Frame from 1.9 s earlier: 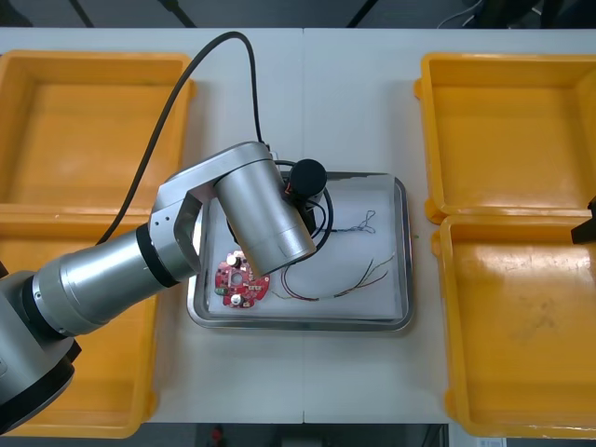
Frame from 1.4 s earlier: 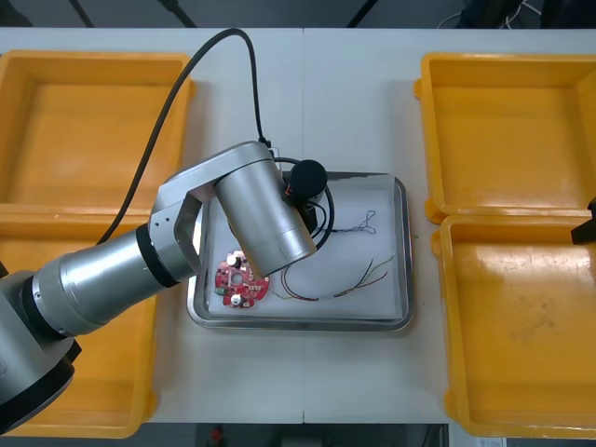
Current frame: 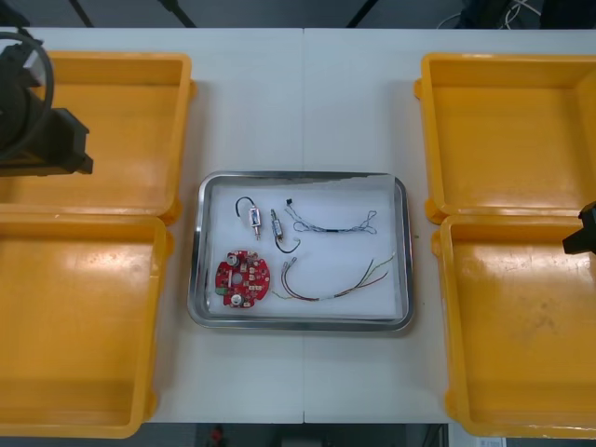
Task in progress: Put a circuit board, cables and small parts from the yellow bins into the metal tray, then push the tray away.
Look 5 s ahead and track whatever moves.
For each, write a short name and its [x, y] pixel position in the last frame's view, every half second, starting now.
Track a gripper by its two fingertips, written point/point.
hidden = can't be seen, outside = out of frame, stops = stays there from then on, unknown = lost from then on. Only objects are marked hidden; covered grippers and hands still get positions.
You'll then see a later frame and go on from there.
metal tray: [301, 250] [301, 250] [301, 250] [301, 250] [301, 250] [301, 250] [301, 250] [301, 250] [300, 251] [302, 228] [304, 190]
red circuit board: [242, 278] [242, 278] [242, 278] [242, 278] [242, 278] [242, 278] [242, 278] [242, 278] [242, 279] [243, 259] [246, 221]
small solenoid with black wire: [250, 216] [250, 216] [250, 216] [250, 216] [250, 216] [250, 216] [250, 216] [250, 216] [250, 217] [251, 199] [254, 165]
small solenoid with black wire: [280, 232] [280, 232] [280, 232] [280, 232] [280, 232] [280, 232] [280, 232] [280, 232] [280, 233] [280, 212] [283, 177]
blue and white cable: [330, 222] [330, 222] [330, 222] [330, 222] [330, 222] [330, 222] [330, 222] [330, 222] [329, 223] [329, 202] [330, 168]
multicoloured cable: [331, 282] [331, 282] [331, 282] [331, 282] hidden hidden [331, 282] [331, 282] [331, 283] [331, 260] [332, 236]
robot's left gripper: [92, 168]/[53, 171] [52, 202]/[15, 212] [47, 234]/[11, 244] [36, 251]/outside stops
robot's right gripper: [564, 249]/outside [507, 252]/[537, 247] [439, 267]/[464, 251] [355, 291]/[368, 261] [321, 316]/[325, 283] [309, 342]/[309, 309] [307, 342]/[306, 310] [304, 346]/[303, 314] [302, 333]/[302, 321] [306, 311]/[306, 300] [308, 260]/[308, 251]

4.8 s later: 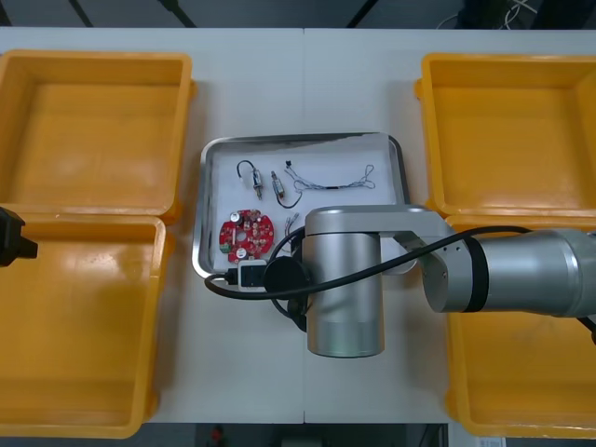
metal tray: [304, 204] [304, 170] [303, 136] [302, 102] [302, 88] stops
red circuit board: [246, 236] [247, 198] [248, 161] [249, 124] [250, 109] stops
small solenoid with black wire: [253, 178] [255, 145] [258, 112] [260, 79] [261, 65] stops
small solenoid with black wire: [282, 190] [283, 157] [285, 124] [286, 91] [287, 77] stops
blue and white cable: [330, 181] [330, 149] [330, 117] [331, 86] [331, 74] stops
multicoloured cable: [332, 236] hidden hidden hidden [330, 116] stops
robot's right gripper: [309, 279]/[308, 270] [315, 228]/[315, 220] [309, 189]/[310, 182] [300, 160]/[301, 153] [297, 143]/[298, 136] [299, 140]/[301, 129] [299, 159]/[301, 131] [312, 169]/[316, 137] [355, 154]/[370, 122] [429, 164]/[456, 145] [516, 176]/[551, 172]

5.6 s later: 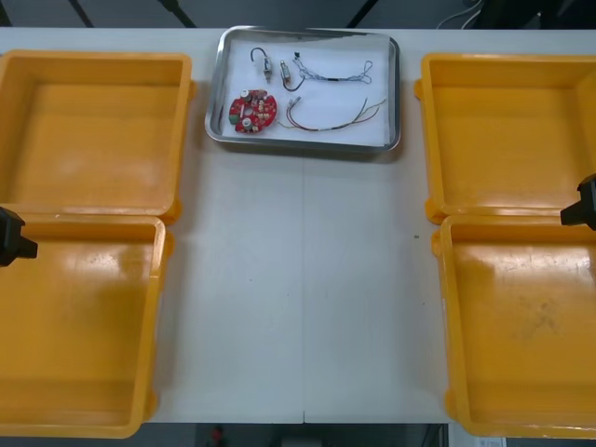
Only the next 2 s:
robot's right gripper: [562, 220]/outside [568, 240]/outside [558, 254]/[592, 260] stops

